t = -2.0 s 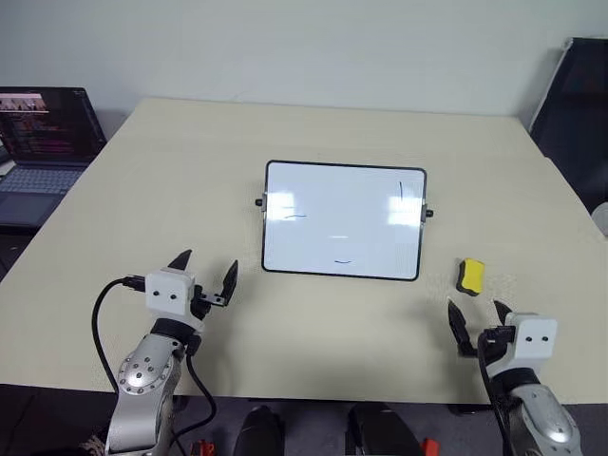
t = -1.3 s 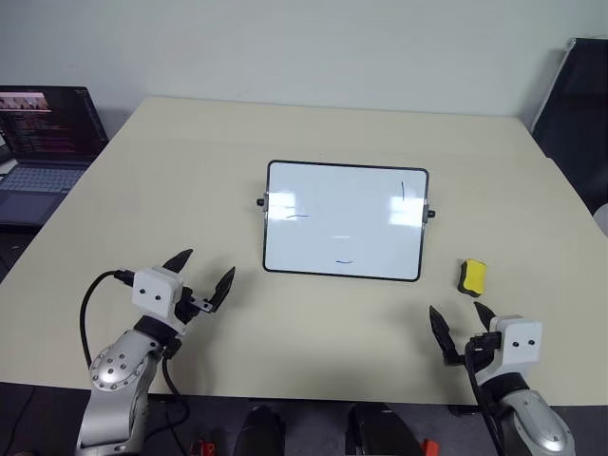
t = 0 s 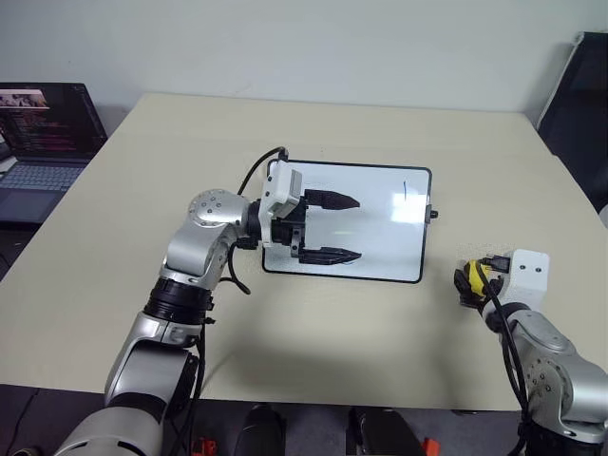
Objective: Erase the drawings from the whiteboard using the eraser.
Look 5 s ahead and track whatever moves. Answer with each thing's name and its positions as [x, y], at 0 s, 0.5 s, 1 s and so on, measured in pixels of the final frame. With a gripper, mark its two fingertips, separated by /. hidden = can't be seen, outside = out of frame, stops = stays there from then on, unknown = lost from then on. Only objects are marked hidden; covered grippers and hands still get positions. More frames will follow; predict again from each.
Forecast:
yellow and black eraser: [477, 278] [479, 275] [472, 272] [457, 249] [431, 212] [414, 199] [408, 211] [413, 218] [389, 265] [385, 274] [370, 263]
left gripper: [360, 205]/[362, 256] [357, 208]/[359, 256] [322, 208]/[339, 248] [311, 201]/[335, 237] [316, 196]/[340, 232] [319, 194]/[342, 230] [305, 200]/[329, 234] [254, 222]/[279, 251] [250, 241]/[275, 271] [243, 251]/[268, 282] [251, 250]/[272, 285]
right gripper: [456, 271]/[496, 272] [467, 265]/[489, 269] [457, 261]/[482, 265] [440, 240]/[467, 242] [416, 207]/[440, 205] [399, 198]/[422, 192] [392, 209]/[416, 203] [392, 210]/[419, 209] [365, 263]/[390, 254] [363, 274]/[385, 262] [356, 269]/[367, 251]

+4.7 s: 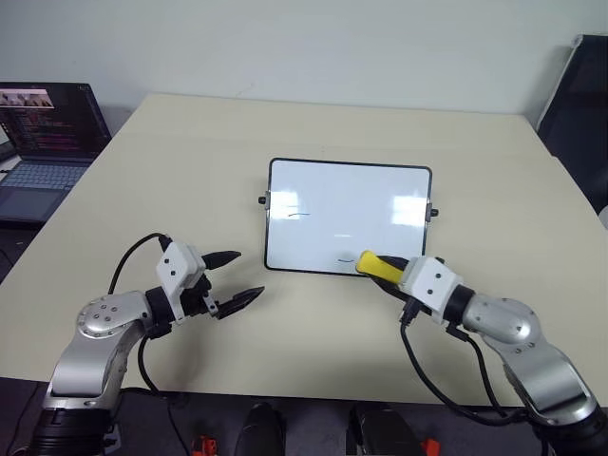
yellow and black eraser: [379, 269] [364, 259] [359, 258] [365, 264] [359, 255] [364, 248] [385, 244] [381, 244] [339, 226] [298, 210] [301, 222]
left gripper: [241, 254]/[265, 287] [257, 248]/[276, 285] [267, 241]/[284, 280] [268, 237]/[285, 275] [259, 233]/[279, 268] [237, 221]/[266, 249] [218, 210]/[254, 233] [223, 214]/[257, 238] [226, 215]/[259, 240] [228, 216]/[260, 242] [227, 220]/[259, 247]
right gripper: [363, 273]/[378, 256] [352, 266]/[360, 247] [350, 268]/[354, 248] [356, 272]/[360, 253] [350, 262]/[357, 244] [349, 250]/[364, 237] [363, 237]/[390, 233] [359, 236]/[385, 233] [323, 225]/[342, 215] [289, 217]/[301, 200] [295, 231]/[300, 212]

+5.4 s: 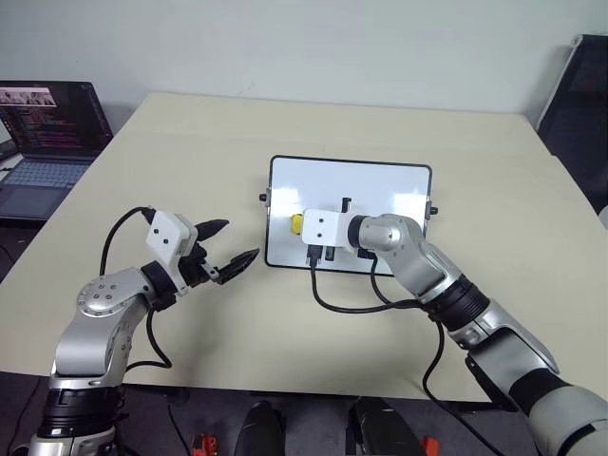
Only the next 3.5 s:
yellow and black eraser: [309, 225] [315, 218] [332, 217] [390, 228] [471, 260] [479, 259] stops
left gripper: [229, 221]/[259, 249] [232, 222]/[262, 249] [246, 213]/[274, 243] [297, 212]/[317, 249] [368, 221]/[375, 267] [365, 226]/[373, 270] [329, 222]/[345, 261] [225, 227]/[263, 241]
right gripper: [302, 235]/[306, 215] [308, 228]/[311, 208] [323, 224]/[331, 206] [379, 230]/[396, 220] [459, 255]/[482, 255] [463, 245]/[494, 248] [459, 237]/[501, 239] [447, 267]/[493, 270]

